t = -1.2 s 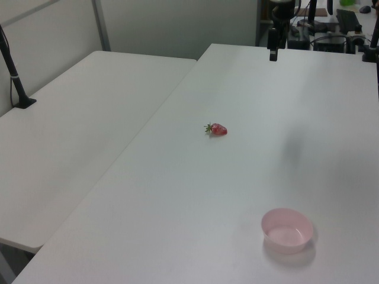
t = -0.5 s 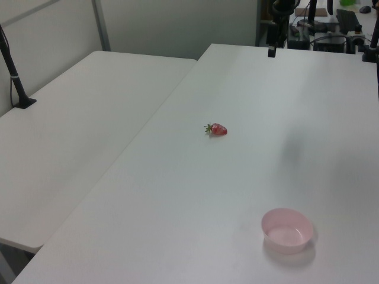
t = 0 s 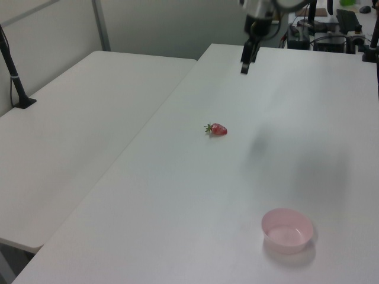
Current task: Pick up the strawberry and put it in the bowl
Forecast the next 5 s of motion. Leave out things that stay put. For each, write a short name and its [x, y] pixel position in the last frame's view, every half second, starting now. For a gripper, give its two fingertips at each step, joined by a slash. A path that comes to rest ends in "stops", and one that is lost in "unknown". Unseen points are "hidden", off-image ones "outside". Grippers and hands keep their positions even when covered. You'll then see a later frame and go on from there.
red strawberry: [217, 130] [217, 130] [217, 130] [217, 131] [217, 131] [217, 130] [217, 130] [216, 130] [213, 113] [214, 88] [229, 87]
gripper: [251, 64]/[244, 75] [236, 99]/[233, 112] [224, 118]/[221, 132] [214, 128]/[211, 140] [213, 117]/[212, 124] [220, 116]/[219, 130] [222, 126]/[221, 136] [221, 128]/[221, 136] [221, 128]/[221, 135] [220, 80]/[219, 87] [234, 87]/[235, 94]

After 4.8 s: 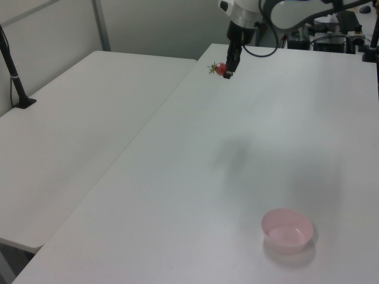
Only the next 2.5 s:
red strawberry: [222, 70] [241, 118] [264, 184] [281, 224] [285, 233] [285, 233]
gripper: [228, 71]/[228, 78] [245, 116]/[249, 124] [271, 183]/[278, 193] [277, 216]/[288, 232] [268, 163]/[276, 187] [271, 71]/[262, 86]

